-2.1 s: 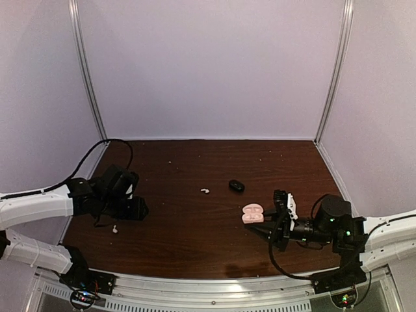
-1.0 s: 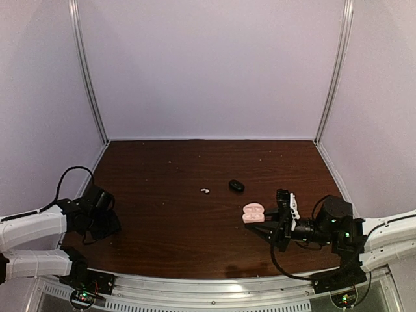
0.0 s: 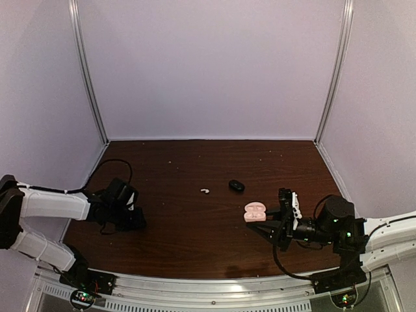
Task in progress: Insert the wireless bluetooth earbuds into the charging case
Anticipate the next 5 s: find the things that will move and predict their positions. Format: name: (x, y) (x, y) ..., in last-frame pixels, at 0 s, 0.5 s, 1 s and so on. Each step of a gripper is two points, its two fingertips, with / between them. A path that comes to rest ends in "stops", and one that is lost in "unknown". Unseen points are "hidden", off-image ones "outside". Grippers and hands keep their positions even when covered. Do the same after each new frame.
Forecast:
pink charging case: (255, 212) (255, 212) (251, 213) (245, 211) (246, 204) (237, 217) (236, 218) (242, 216) stops
white earbud: hidden hidden hidden hidden hidden (150, 216) (169, 227) (191, 226) (196, 227) stops
robot's left gripper: (141, 224)/(146, 224) (123, 216)/(136, 212) (124, 219)/(135, 216) (128, 217)/(134, 215) (133, 217)/(136, 217) (148, 215)/(150, 214) (171, 229)/(174, 229) (192, 224)/(199, 226) (182, 224)/(192, 231) (186, 227)/(194, 236) (192, 225)/(198, 231)
robot's right gripper: (247, 224)/(248, 218) (247, 224)/(249, 218) (246, 224)/(248, 218) (238, 220)/(241, 214) (240, 212)/(243, 207) (232, 223)/(235, 217) (231, 223)/(233, 217) (237, 223)/(240, 216) stops

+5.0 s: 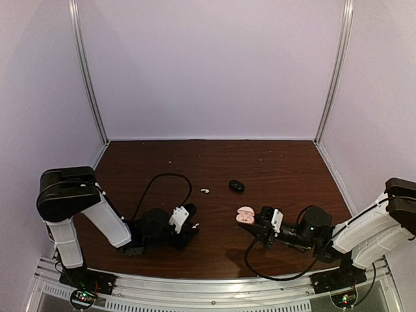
pink charging case: (245, 215) (246, 215) (246, 215) (244, 218) (239, 222) (233, 228) (226, 238) (223, 243) stops
white earbud: (196, 226) (196, 224) (194, 223) (189, 225) (199, 226) (209, 230) (210, 238) (212, 243) (215, 246) stops
robot's left gripper: (192, 224)/(198, 230) (195, 224)/(199, 228) (192, 224)/(196, 227) (187, 227)/(190, 229) (193, 221)/(195, 225) (208, 232)/(209, 236) (209, 237)/(210, 241) (210, 245)/(210, 250) (215, 245)/(215, 250) (212, 247)/(213, 252) (214, 248)/(214, 253)
robot's right gripper: (239, 223)/(242, 217) (240, 222)/(242, 216) (240, 222)/(242, 216) (239, 224)/(241, 218) (234, 227)/(236, 221) (228, 234)/(230, 228) (222, 249)/(222, 242) (219, 252)/(219, 246) (218, 253)/(217, 246) stops

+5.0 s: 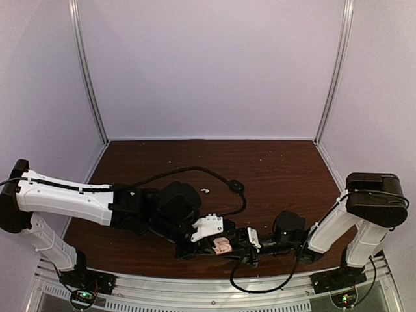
pink charging case: (222, 245) (222, 245) (222, 246) (222, 247) (220, 246) (220, 246) (223, 241) (224, 240) (225, 241) (228, 241) (244, 233)
white earbud: (216, 249) (217, 250) (217, 250) (218, 251) (217, 250) (216, 249) (219, 245) (220, 243) (221, 245) (224, 245) (240, 235)
robot's left gripper: (214, 249)/(214, 253) (214, 249)/(214, 254) (216, 250)/(216, 255) (216, 250)/(216, 255) (215, 244)/(215, 255) (206, 231)/(207, 246) (201, 232)/(202, 240) (215, 238)/(215, 242) (219, 242)/(219, 243) (219, 242)/(219, 246) (195, 176)/(201, 188)
robot's right gripper: (218, 255)/(217, 249) (217, 256)/(216, 249) (217, 256)/(216, 249) (217, 257)/(216, 251) (217, 255)/(216, 249) (216, 255)/(215, 248) (218, 250)/(218, 244) (219, 249)/(218, 243) (219, 250)/(219, 243) (222, 250)/(221, 243) (239, 241)/(239, 236)

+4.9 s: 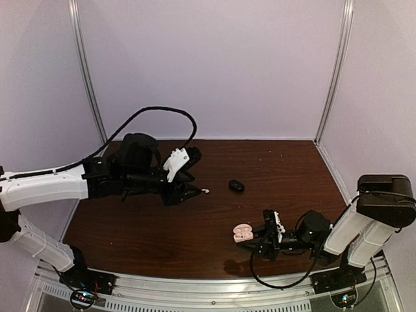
white earbud: (205, 190) (205, 190) (205, 191) (206, 191) (203, 193) (186, 214) (184, 233) hidden hidden hidden (177, 236)
robot's left gripper: (195, 180)/(201, 193) (204, 183)/(209, 194) (203, 185)/(207, 195) (204, 185)/(208, 193) (206, 193)/(207, 196) (185, 218)/(187, 220) (181, 234)/(185, 239) stops

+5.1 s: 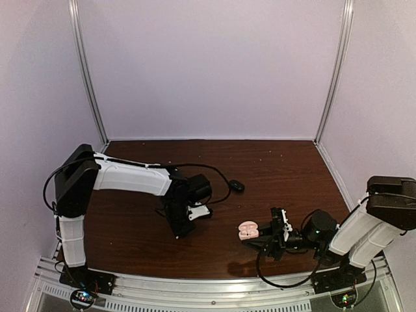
pink charging case: (248, 231) (248, 231) (248, 228) (243, 224) (235, 219) (228, 213) (225, 213) (224, 212) stops
white earbud: (244, 233) (244, 233) (244, 231) (239, 227) (231, 222) (225, 216) hidden hidden hidden hidden hidden
white earbud: (177, 236) (178, 236) (179, 227) (186, 206) (202, 195) (223, 202) hidden hidden hidden hidden (230, 211)
robot's left gripper: (181, 232)/(184, 237) (182, 233)/(184, 237) (182, 229)/(184, 233) (188, 192)/(190, 195) (204, 186)/(206, 190) (224, 200)/(226, 205) (227, 201)/(229, 206) (229, 206)/(231, 210) (229, 203)/(231, 208) (229, 205)/(230, 210) (228, 203)/(232, 215)
robot's right gripper: (242, 239)/(242, 234) (242, 239)/(242, 234) (242, 237)/(242, 232) (237, 235)/(237, 229) (229, 227)/(230, 221) (222, 222)/(223, 216) (217, 221)/(218, 216) stops

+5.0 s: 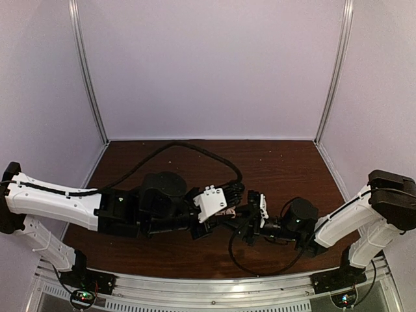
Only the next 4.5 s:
pink charging case: (226, 210) (227, 212) (228, 217) (233, 224) (234, 232) (234, 238) (234, 241) (233, 228) (232, 222) (232, 219)
white earbud: hidden hidden (224, 220) (230, 226) (230, 234) hidden hidden hidden hidden hidden
white earbud: (230, 211) hidden (233, 219) (238, 225) (239, 232) hidden hidden hidden hidden hidden
robot's left gripper: (228, 203)/(232, 215) (229, 204)/(234, 223) (215, 188)/(222, 208) (203, 187)/(212, 203) (222, 208)/(226, 224) (228, 218)/(229, 233) (233, 220)/(235, 237) (210, 207)/(216, 238) (218, 206)/(223, 243) (230, 206)/(233, 236)
robot's right gripper: (218, 219)/(219, 213) (218, 219)/(220, 213) (221, 228)/(222, 222) (228, 235)/(227, 228) (229, 244)/(228, 237) (228, 247)/(227, 240) (228, 249)/(227, 243) (226, 238)/(225, 233) (225, 224)/(225, 220) (222, 225)/(222, 221)

